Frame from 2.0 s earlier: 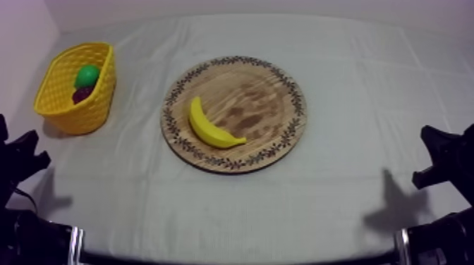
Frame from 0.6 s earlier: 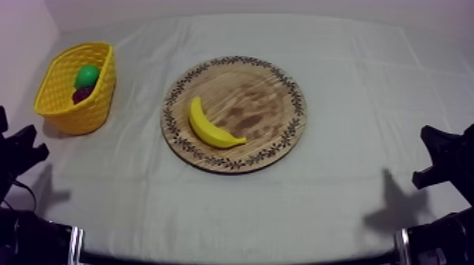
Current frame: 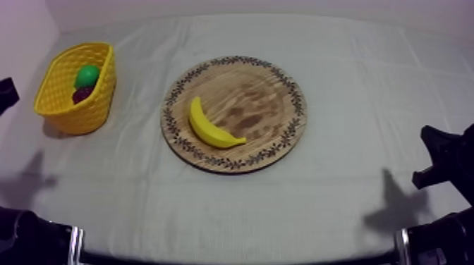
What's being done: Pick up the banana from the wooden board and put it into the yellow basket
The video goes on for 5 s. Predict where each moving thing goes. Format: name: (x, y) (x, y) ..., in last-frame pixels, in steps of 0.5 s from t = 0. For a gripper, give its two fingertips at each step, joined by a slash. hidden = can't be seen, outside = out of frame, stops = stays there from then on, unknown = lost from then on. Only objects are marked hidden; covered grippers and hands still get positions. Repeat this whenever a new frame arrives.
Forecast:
robot's left gripper: (9, 89)/(9, 89) outside outside outside outside (158, 51)/(158, 51) (164, 66)/(164, 66) (153, 77)/(170, 77) (137, 89)/(182, 89) (150, 110)/(194, 113) (164, 119)/(205, 124)

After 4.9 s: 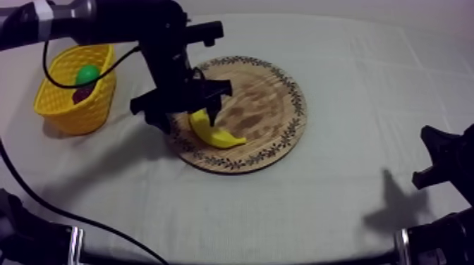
yellow banana: (210, 129) (210, 129) (210, 129) (210, 129) (210, 131) (208, 127) (191, 105) (141, 80) (88, 57) (52, 37) (47, 30)
robot's left gripper: (161, 119)/(203, 123) (173, 116)/(213, 120) (176, 122)/(213, 126) (179, 123)/(214, 126) (181, 125)/(206, 126) (183, 119)/(202, 120) (171, 95)/(190, 96) (119, 73)/(138, 72) (66, 61)/(85, 59) (31, 28)/(48, 24) (33, 27)/(48, 24)

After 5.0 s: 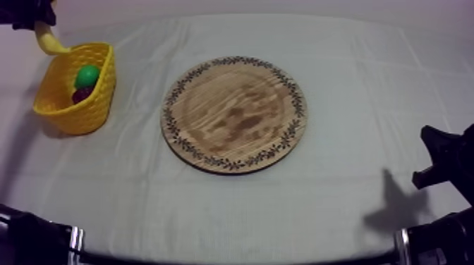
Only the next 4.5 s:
yellow banana: (47, 30) (62, 54) (67, 63) (71, 74) (75, 87) (76, 93) stops
robot's left gripper: (33, 27)/(48, 24) (48, 51)/(62, 49) (53, 58)/(67, 56) (50, 65)/(68, 62) (41, 65)/(72, 60) (45, 45)/(51, 44) (26, 52)/(26, 52) (7, 79)/(7, 79) (12, 118)/(12, 118) (28, 140)/(28, 140)

